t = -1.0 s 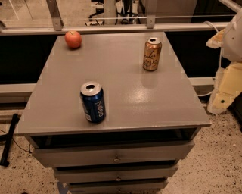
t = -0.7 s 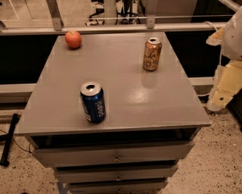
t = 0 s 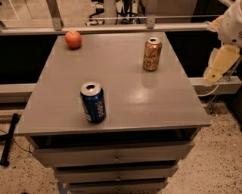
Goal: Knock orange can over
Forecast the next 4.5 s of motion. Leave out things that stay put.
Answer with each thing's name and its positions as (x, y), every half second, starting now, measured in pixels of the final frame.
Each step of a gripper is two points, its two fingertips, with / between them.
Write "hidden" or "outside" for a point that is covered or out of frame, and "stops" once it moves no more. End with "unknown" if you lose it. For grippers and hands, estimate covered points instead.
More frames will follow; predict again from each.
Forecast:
orange can: (152, 54) (152, 54) (152, 54) (152, 54) (152, 54) (152, 54) (146, 57) (136, 63) (125, 75) (117, 80)
robot gripper: (206, 83)/(208, 28) (195, 73)/(204, 27) (181, 70)/(191, 34) (169, 72)/(176, 40) (160, 74)/(165, 44) (153, 76)/(156, 47) (148, 79)/(147, 50) (143, 80)/(138, 51) (141, 80)/(134, 50) (141, 79)/(133, 49)

